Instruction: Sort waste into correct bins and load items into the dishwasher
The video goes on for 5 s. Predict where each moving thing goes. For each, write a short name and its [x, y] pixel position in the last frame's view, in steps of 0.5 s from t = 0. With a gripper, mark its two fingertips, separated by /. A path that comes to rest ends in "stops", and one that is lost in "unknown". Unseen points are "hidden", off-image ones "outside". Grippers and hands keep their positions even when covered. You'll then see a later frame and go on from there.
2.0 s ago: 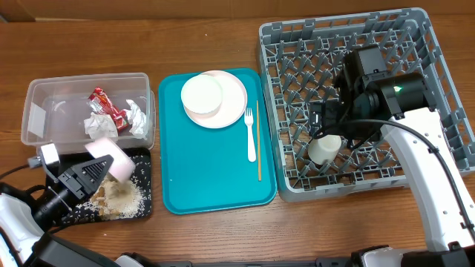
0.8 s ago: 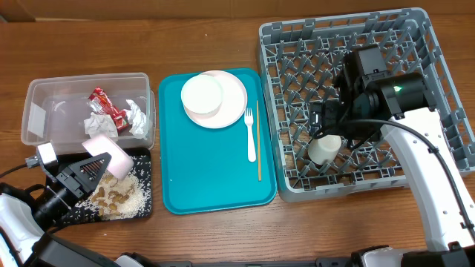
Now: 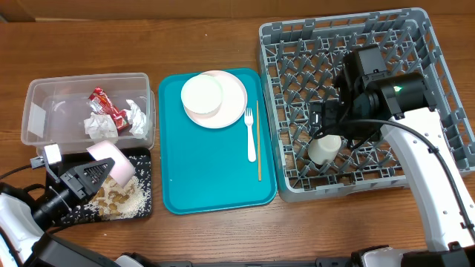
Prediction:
pink bowl: [111, 162] [113, 146] [148, 139] [179, 147] [190, 157] stops
robot's left gripper: [112, 160]/[112, 160] [117, 143]/[117, 143] [161, 132]/[161, 132] [200, 144]/[202, 144] [207, 159]/[210, 159] [197, 147]/[222, 146] [192, 112]/[231, 112] [192, 112]/[231, 112] [192, 112]/[231, 112] [192, 112]/[231, 112] [195, 103]/[234, 103]
robot's right gripper: [309, 128]/[349, 131] [309, 128]/[349, 131] [309, 128]/[349, 131] [309, 128]/[349, 131] [309, 128]/[349, 131] [309, 128]/[349, 131] [309, 128]/[349, 131] [309, 128]/[349, 131] [297, 125]/[334, 131] [292, 140]/[292, 140] [286, 141]/[286, 141]

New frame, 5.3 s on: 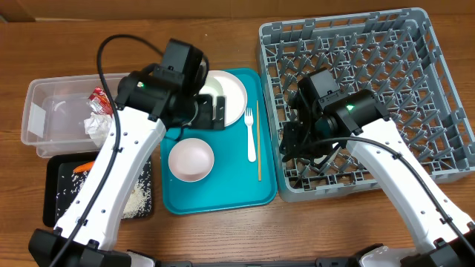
pink bowl: [191, 159] [191, 159] [191, 159] [191, 159] [194, 159] [197, 162] [200, 164] [208, 158] [218, 149] [220, 148] [224, 148]
robot's left gripper: [177, 121]/[217, 119] [158, 147]/[186, 144] [162, 166]/[187, 163] [168, 171]/[190, 167] [174, 173]/[186, 170] [176, 170]/[183, 169] [179, 170]/[179, 170] [182, 144]/[182, 144] [194, 151]/[194, 151] [198, 150]/[198, 150] [201, 150]/[201, 150]
robot's right gripper: [281, 151]/[292, 151] [273, 145]/[295, 146] [274, 146]/[295, 146] [274, 146]/[295, 146] [271, 145]/[301, 145] [266, 141]/[301, 140] [266, 141]/[300, 138] [260, 145]/[292, 141] [238, 149]/[262, 141] [230, 153]/[249, 145] [228, 147]/[248, 139]

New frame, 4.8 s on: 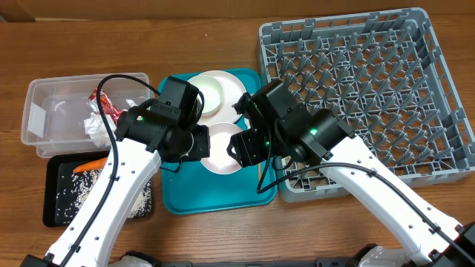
robot's right gripper: [230, 153]/[249, 145] [225, 140]/[247, 130] [229, 138]/[253, 127] [238, 149]/[261, 141] [244, 148]/[258, 144] [246, 147]/[255, 144] [246, 144]/[254, 142] [252, 144]/[256, 143] [250, 146]/[254, 145] [245, 142]/[254, 140] [250, 144]/[257, 142]

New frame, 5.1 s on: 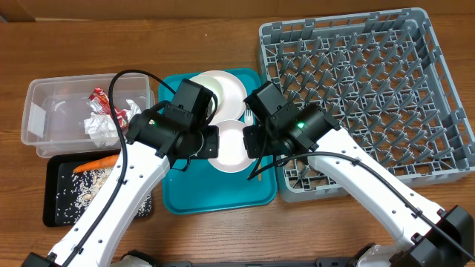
pink bowl: [231, 146] [234, 143] [249, 123] [286, 62] [322, 35] [343, 20] [337, 31] [335, 39] [333, 49] [332, 56] hidden
robot's left gripper: [207, 146]/[207, 146] [199, 145]/[215, 145] [172, 98]/[218, 99] [163, 96]/[210, 97] stops
robot's right gripper: [252, 143]/[255, 143] [256, 141]/[256, 141] [280, 116]/[280, 116] [326, 60]/[326, 60] [386, 10]/[386, 10] [361, 23]/[361, 22] [349, 31]/[349, 31] [347, 36]/[347, 36] [334, 49]/[337, 46] [320, 61]/[332, 53] [299, 71]/[323, 53]

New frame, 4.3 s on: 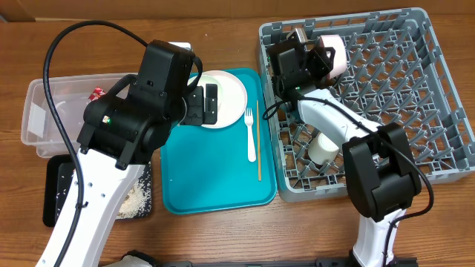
pink bowl: [332, 56] hidden hidden [317, 65] [315, 66] [314, 67] stops
robot's left gripper: [163, 96]/[210, 97] [163, 96]/[210, 97] [163, 96]/[210, 97] [163, 96]/[210, 97] [163, 96]/[210, 97] [163, 96]/[209, 97] [163, 96]/[210, 97] [163, 96]/[210, 97] [163, 96]/[209, 97] [166, 82]/[213, 82] [185, 74]/[226, 75]
robot's right gripper: [330, 56]/[333, 54] [302, 67]/[324, 50] [317, 48]/[349, 39] [343, 56]/[343, 56] [329, 61]/[329, 61] [324, 68]/[326, 68] [323, 70]/[324, 70] [312, 85]/[341, 92] stops

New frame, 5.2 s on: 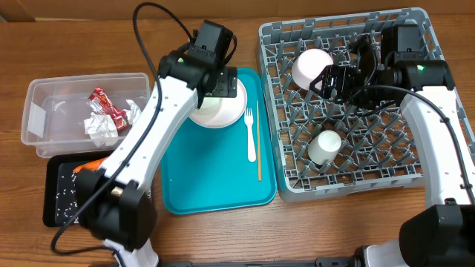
robot's left gripper: [187, 83]/[225, 83] [170, 96]/[201, 87] [177, 99]/[199, 93] [175, 98]/[203, 90] [178, 100]/[194, 95] [180, 98]/[191, 96] [182, 98]/[193, 96] [183, 99]/[193, 97] [184, 99]/[192, 97] [184, 99]/[191, 98] [188, 100]/[188, 100]

